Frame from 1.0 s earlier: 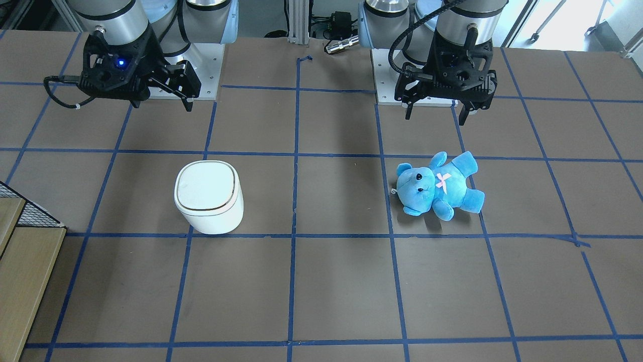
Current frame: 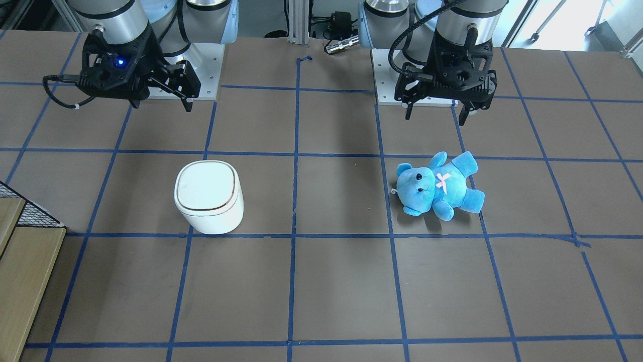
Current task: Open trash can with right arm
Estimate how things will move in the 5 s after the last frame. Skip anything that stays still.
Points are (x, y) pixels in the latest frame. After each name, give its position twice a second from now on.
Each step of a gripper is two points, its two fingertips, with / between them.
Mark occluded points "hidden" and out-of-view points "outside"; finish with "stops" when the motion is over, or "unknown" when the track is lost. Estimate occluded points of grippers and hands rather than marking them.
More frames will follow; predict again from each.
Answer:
robot's right gripper: (188, 108)/(140, 103) (188, 110)/(139, 104) (187, 110)/(139, 105) (187, 111)/(139, 105) (187, 111)/(139, 106) (187, 112)/(139, 106) (187, 112)/(140, 107) (176, 119)/(153, 117) (169, 141)/(169, 141) (176, 165)/(176, 165) (180, 175)/(180, 175)

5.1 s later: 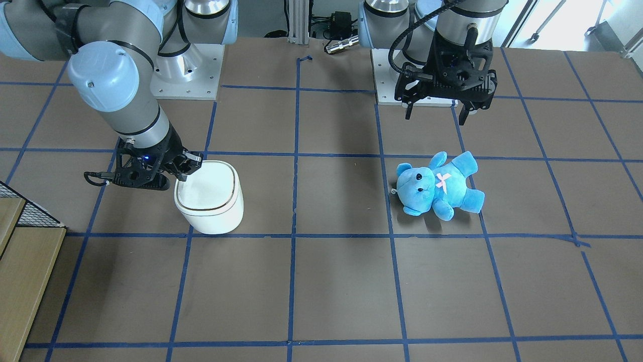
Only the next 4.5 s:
robot's right gripper: (180, 176)/(180, 176) (182, 177)/(182, 177) (183, 180)/(183, 180) (180, 181)/(180, 181) (179, 174)/(158, 172) (179, 150)/(132, 144) (177, 120)/(128, 113) (177, 113)/(127, 106) stops

